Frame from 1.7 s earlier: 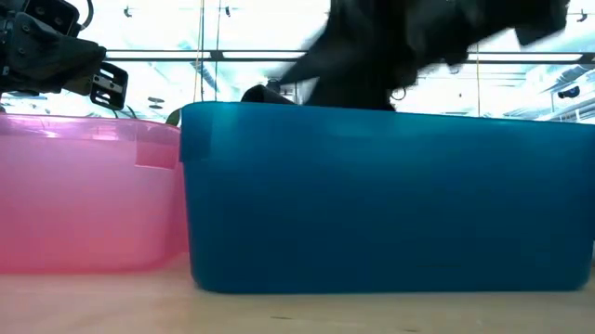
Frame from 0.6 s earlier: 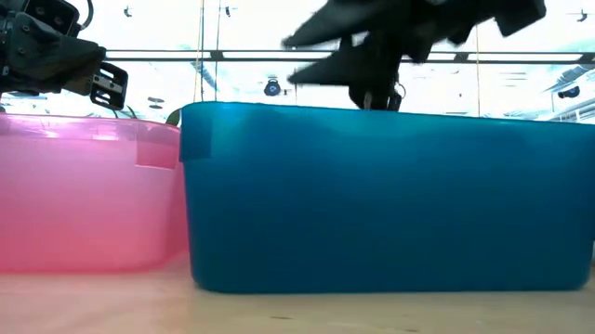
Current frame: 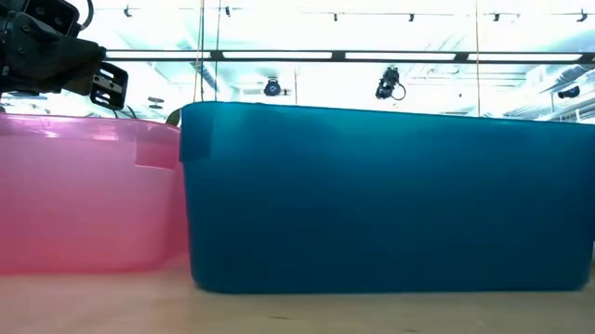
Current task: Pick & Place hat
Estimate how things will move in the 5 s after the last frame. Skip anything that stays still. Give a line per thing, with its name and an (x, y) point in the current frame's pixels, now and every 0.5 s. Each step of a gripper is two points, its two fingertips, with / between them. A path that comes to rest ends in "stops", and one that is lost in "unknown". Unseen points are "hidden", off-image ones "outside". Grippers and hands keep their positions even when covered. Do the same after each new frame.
dark gray baseball cap: hidden hidden hidden hidden hidden hidden hidden hidden hidden (544, 60) (482, 34)

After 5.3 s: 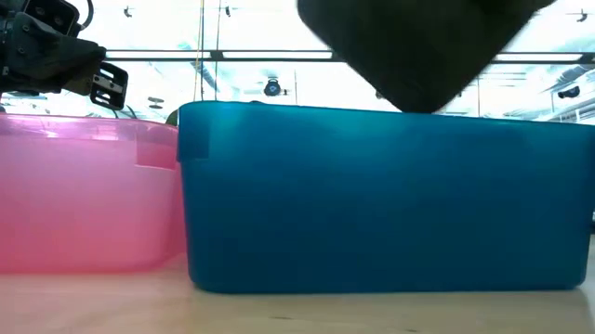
dark gray baseball cap: (435, 14) (460, 5) (386, 46) (363, 110) (339, 174) (324, 177) (315, 174) (313, 157) (301, 132) (311, 165) (311, 165)
blue plastic bin: (387, 199) (387, 199) (387, 199) (387, 199) (387, 199) (353, 199) (333, 199) stops
pink plastic bin: (79, 193) (79, 193) (79, 193) (79, 193) (79, 193) (71, 194) stops
robot's right gripper: outside outside outside (345, 81)/(344, 85) (337, 173)/(337, 175) (311, 182)/(312, 183) (307, 137)/(313, 151) (297, 57)/(305, 86) outside/(267, 31) outside/(271, 0) (266, 39)/(272, 64)

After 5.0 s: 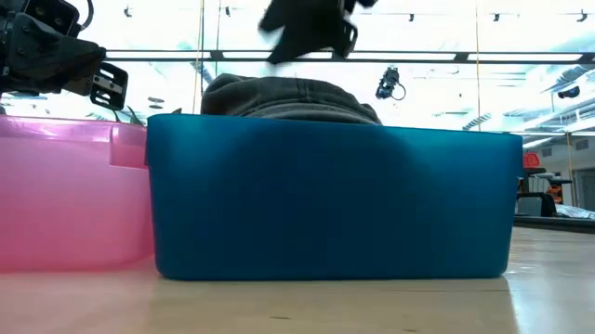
dark gray baseball cap: (311, 165) (307, 197) (308, 199) (316, 192) (328, 181) (331, 177) (334, 172) (335, 172) (333, 181) (318, 190) (318, 184)
blue plastic bin: (333, 199) (322, 199) (322, 199) (337, 199) (359, 199) (359, 199) (359, 199) (359, 199) (359, 199) (343, 199) (343, 199)
pink plastic bin: (67, 194) (54, 194) stops
robot's right gripper: (266, 39)/(272, 64) (290, 198)/(295, 194) (299, 200)/(312, 203) (298, 147)/(311, 162) (227, 73)/(242, 94) (251, 194)/(268, 198) (237, 105)/(253, 124) (343, 91)/(349, 105) (353, 118)/(360, 127) (349, 196)/(359, 201) (339, 79)/(348, 105)

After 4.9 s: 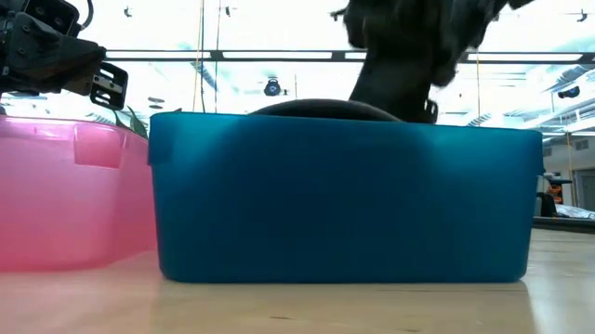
robot's right gripper: (342, 109)/(351, 130) (356, 18)/(362, 52) outside/(415, 18) outside/(537, 6) outside outside outside outside outside outside outside

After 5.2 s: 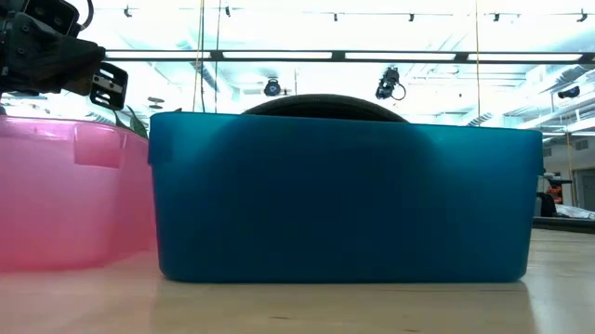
tan baseball cap: hidden hidden hidden hidden (544, 141) (527, 95) (466, 38) (402, 16) (389, 9) hidden hidden
robot's left gripper: (102, 53)/(95, 50) (102, 53)/(95, 50) (102, 53)/(95, 50) (102, 53)/(95, 50) (102, 53)/(95, 50) (102, 53)/(95, 50) (102, 53)/(95, 50) (102, 53)/(95, 50) (102, 53)/(95, 50) (103, 22)/(97, 18) (115, 3)/outside
robot's right gripper: outside outside outside outside (549, 120)/(549, 120) (502, 3)/(502, 4) outside outside outside outside outside

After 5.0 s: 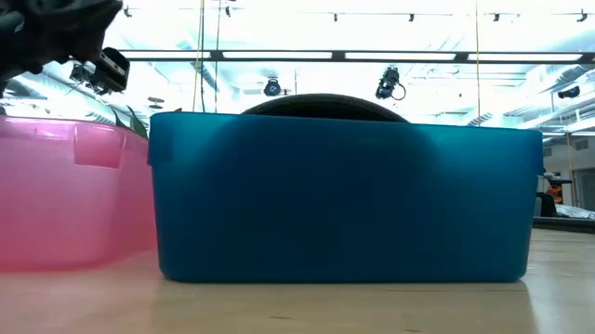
tan baseball cap: hidden (223, 4) (229, 9) (226, 10) (211, 6) (214, 6) (223, 16) (229, 17) (214, 11) (189, 9) (168, 24)
robot's left gripper: (119, 4)/outside outside outside outside outside outside outside outside outside outside outside

